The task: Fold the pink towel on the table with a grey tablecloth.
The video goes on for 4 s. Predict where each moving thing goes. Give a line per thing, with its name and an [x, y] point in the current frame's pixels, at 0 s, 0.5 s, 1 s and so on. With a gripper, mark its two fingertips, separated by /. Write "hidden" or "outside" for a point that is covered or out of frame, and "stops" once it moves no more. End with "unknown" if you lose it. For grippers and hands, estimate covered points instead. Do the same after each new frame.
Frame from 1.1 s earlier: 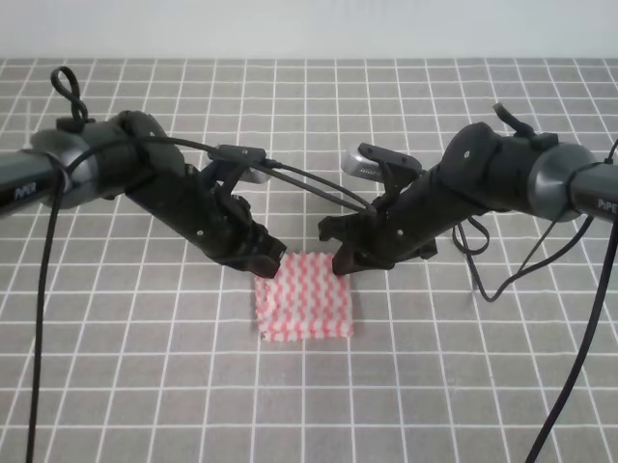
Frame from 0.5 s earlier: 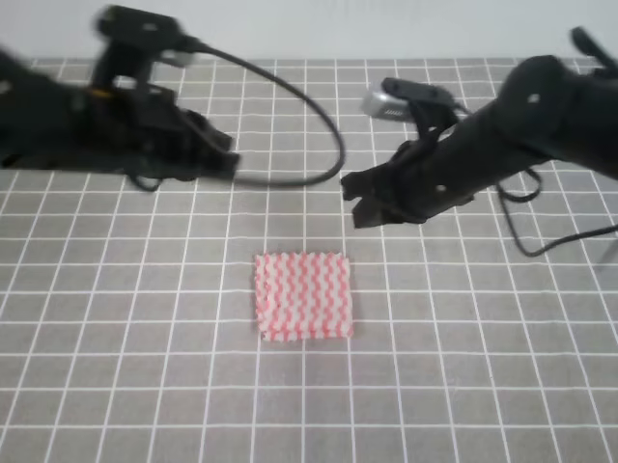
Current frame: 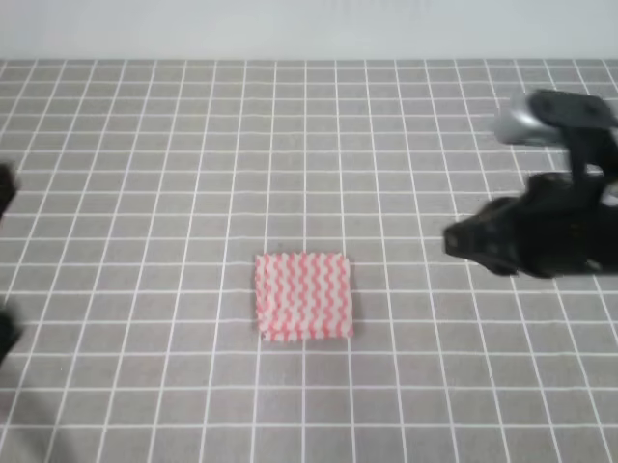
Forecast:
left gripper: [18, 336]/[14, 323] [32, 363]/[24, 350] [46, 390]/[34, 376] [60, 418]/[44, 403] [61, 419]/[46, 404] [62, 420]/[46, 404] [62, 420]/[46, 404] [62, 420]/[46, 404] outside

